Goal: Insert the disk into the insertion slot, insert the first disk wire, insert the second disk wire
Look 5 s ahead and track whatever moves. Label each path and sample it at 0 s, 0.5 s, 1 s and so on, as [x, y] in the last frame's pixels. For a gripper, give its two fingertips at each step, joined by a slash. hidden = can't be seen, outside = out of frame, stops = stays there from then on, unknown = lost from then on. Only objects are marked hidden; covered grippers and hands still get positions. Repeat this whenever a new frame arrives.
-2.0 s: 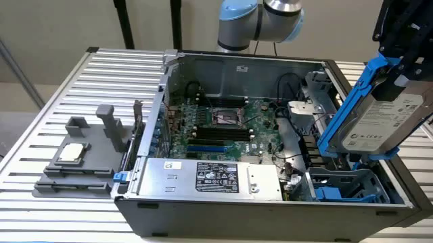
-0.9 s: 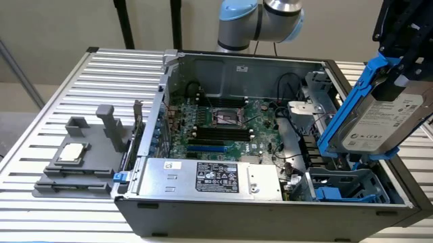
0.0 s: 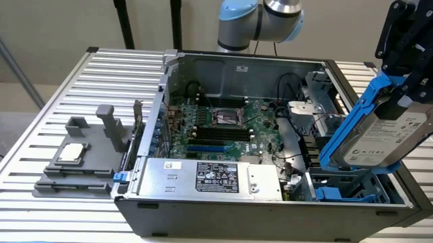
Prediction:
hard disk in blue caddy: [385, 126] [383, 132] [381, 138] [379, 142] [375, 145] [373, 145] [371, 146] [371, 149] stops
gripper: [375, 99]/[385, 112] [374, 110]/[384, 124] [372, 116]/[382, 130] [369, 119]/[379, 133] [366, 123]/[375, 138] [363, 125]/[372, 140] [361, 125]/[370, 139] [363, 129]/[372, 143] [361, 129]/[370, 144] [361, 131]/[370, 146] [362, 132]/[370, 148]

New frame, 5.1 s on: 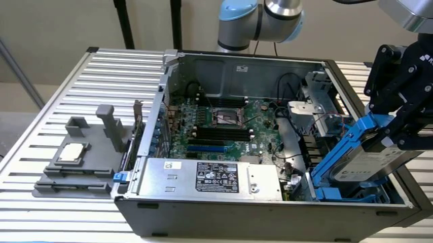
gripper: [362, 132]/[370, 148] [362, 133]/[370, 148] [362, 133]/[370, 148] [361, 133]/[369, 148] [360, 133]/[368, 149] [359, 134]/[367, 149] [357, 135]/[365, 150] [355, 134]/[364, 152] [353, 131]/[366, 155] stops

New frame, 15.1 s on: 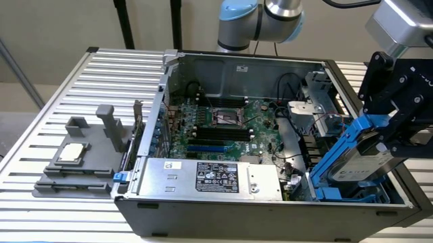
hard disk in blue caddy: [366, 151] [365, 152] [364, 153] [362, 154] [359, 158] [352, 165] [346, 173] [341, 180] [337, 188] [334, 192] [334, 192]
gripper: [359, 135]/[366, 151] [358, 136]/[366, 152] [357, 137]/[364, 153] [355, 139]/[363, 154] [353, 139]/[360, 155] [351, 140]/[358, 156] stops

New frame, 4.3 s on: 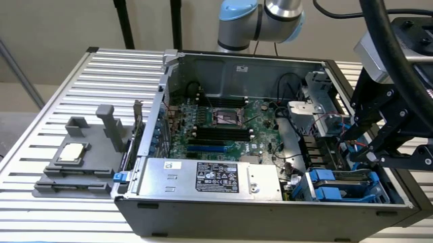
gripper: [349, 139]/[358, 158] [349, 139]/[358, 158] [349, 139]/[358, 158] [361, 140]/[371, 159] [373, 143]/[383, 162] [377, 145]/[387, 163] [372, 146]/[382, 164] [368, 148]/[377, 166] [363, 149]/[372, 166] [359, 150]/[367, 167] [351, 146]/[364, 171]

